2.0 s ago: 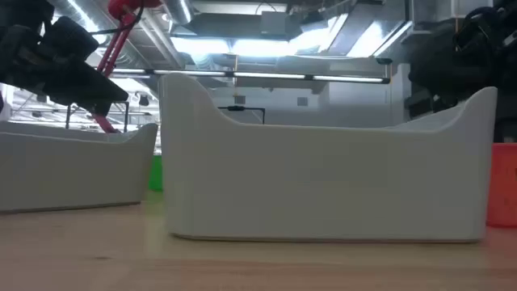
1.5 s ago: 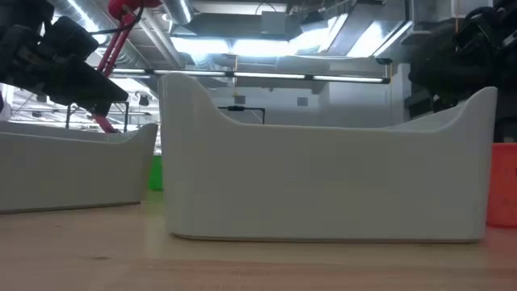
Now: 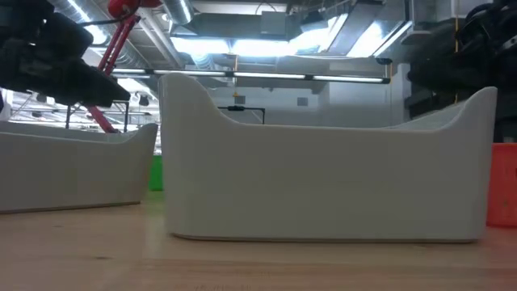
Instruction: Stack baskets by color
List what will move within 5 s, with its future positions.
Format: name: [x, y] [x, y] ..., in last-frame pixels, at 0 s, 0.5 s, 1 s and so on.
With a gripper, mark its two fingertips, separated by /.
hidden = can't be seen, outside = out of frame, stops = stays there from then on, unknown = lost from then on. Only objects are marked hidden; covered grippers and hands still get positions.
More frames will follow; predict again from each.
robot's left gripper: [129, 96]/[129, 96] [129, 95]/[129, 95] [142, 53]/[142, 53] [144, 67]/[144, 67] [145, 64]/[145, 64] [145, 64]/[145, 64] [145, 64]/[145, 64] [145, 65]/[145, 65] [145, 70]/[145, 70] [145, 77]/[145, 77] [145, 80]/[145, 80]
robot's right gripper: [414, 71]/[406, 78] [406, 49]/[401, 58] [421, 12]/[413, 23] outside/[420, 11] [412, 14]/[405, 25] [383, 61]/[384, 67] [376, 94]/[380, 96] [382, 109]/[385, 110] [384, 109]/[387, 112] [395, 111]/[396, 115] [394, 110]/[395, 114]

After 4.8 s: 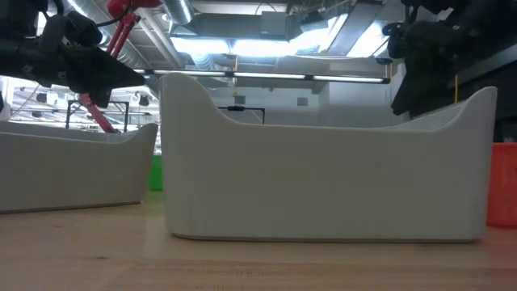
robot's right gripper: [394, 110]/[395, 114] [393, 110]/[393, 113] [399, 149]/[402, 149] [394, 167]/[398, 165] [392, 176]/[392, 175] [348, 58]/[348, 58] [343, 85]/[343, 85] [354, 122]/[354, 122] [351, 139]/[351, 139] [345, 146]/[345, 146] [350, 154]/[350, 154]

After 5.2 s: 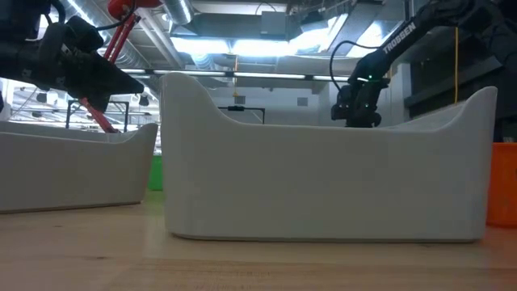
robot's right gripper: [349, 154]/[348, 154] [346, 153]/[346, 153] [346, 153]/[345, 153] [351, 156]/[351, 156] [352, 155]/[351, 156] [351, 149]/[350, 150] [327, 79]/[324, 84] [347, 66]/[341, 74] [368, 44]/[361, 55] [397, 27]/[390, 40] outside/[507, 55]

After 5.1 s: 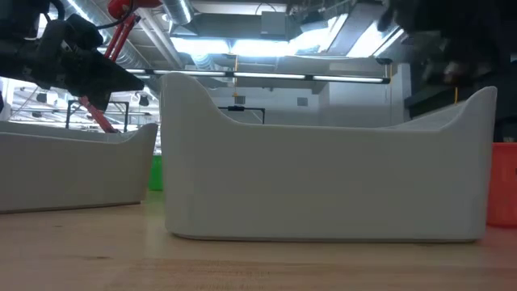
white plastic bin: [327, 168] [327, 168] [327, 168] [328, 168] [331, 168] [328, 72] [260, 33] [276, 82] [286, 122] [295, 137] [302, 149]
robot's left gripper: [144, 84]/[144, 84] [144, 86]/[144, 86] [143, 88]/[143, 88] [142, 92]/[142, 92] [142, 94]/[142, 94] [142, 94]/[142, 94] [142, 94]/[142, 94] [141, 97]/[141, 97] stops
robot's right gripper: outside/[509, 71] [396, 77]/[392, 85] [340, 103]/[337, 110] [322, 140]/[318, 144] [331, 178]/[328, 179] [303, 89]/[303, 89] [268, 22]/[268, 22] [292, 96]/[292, 96] [295, 132]/[295, 132] stops

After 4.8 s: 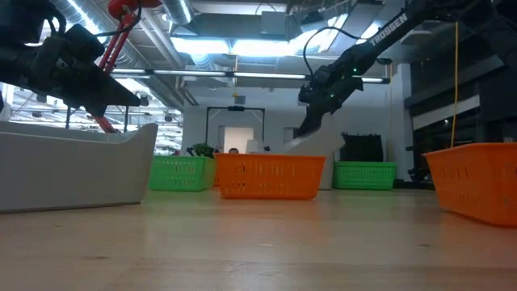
white plastic bin: [302, 149] [302, 149] [302, 149] [302, 149] [303, 148] [305, 148] [298, 142] [291, 136] [284, 129] [284, 132] [285, 141]
robot's right gripper: [297, 134]/[298, 136] [276, 110]/[276, 113] [314, 102]/[317, 102] [322, 110]/[326, 111] [321, 118]/[326, 118] [326, 124]/[331, 124] [322, 126]/[322, 126] [311, 119]/[311, 119] [308, 118]/[309, 118] [311, 122]/[311, 122] [312, 135]/[312, 135]

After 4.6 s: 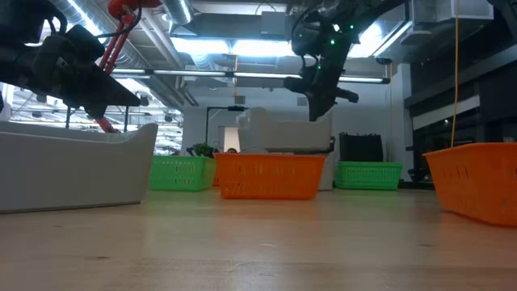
white plastic bin: [284, 133] [285, 143] [287, 153] [287, 157] [287, 160] stops
robot's right gripper: [312, 125]/[312, 125] [314, 137]/[314, 137] [313, 138]/[315, 138] [294, 131]/[299, 134] [272, 129]/[273, 132] [263, 150]/[263, 152] [263, 157]/[265, 158] [272, 159]/[274, 160] [276, 145]/[277, 148] [366, 80]/[363, 90] [483, 98]/[474, 106]

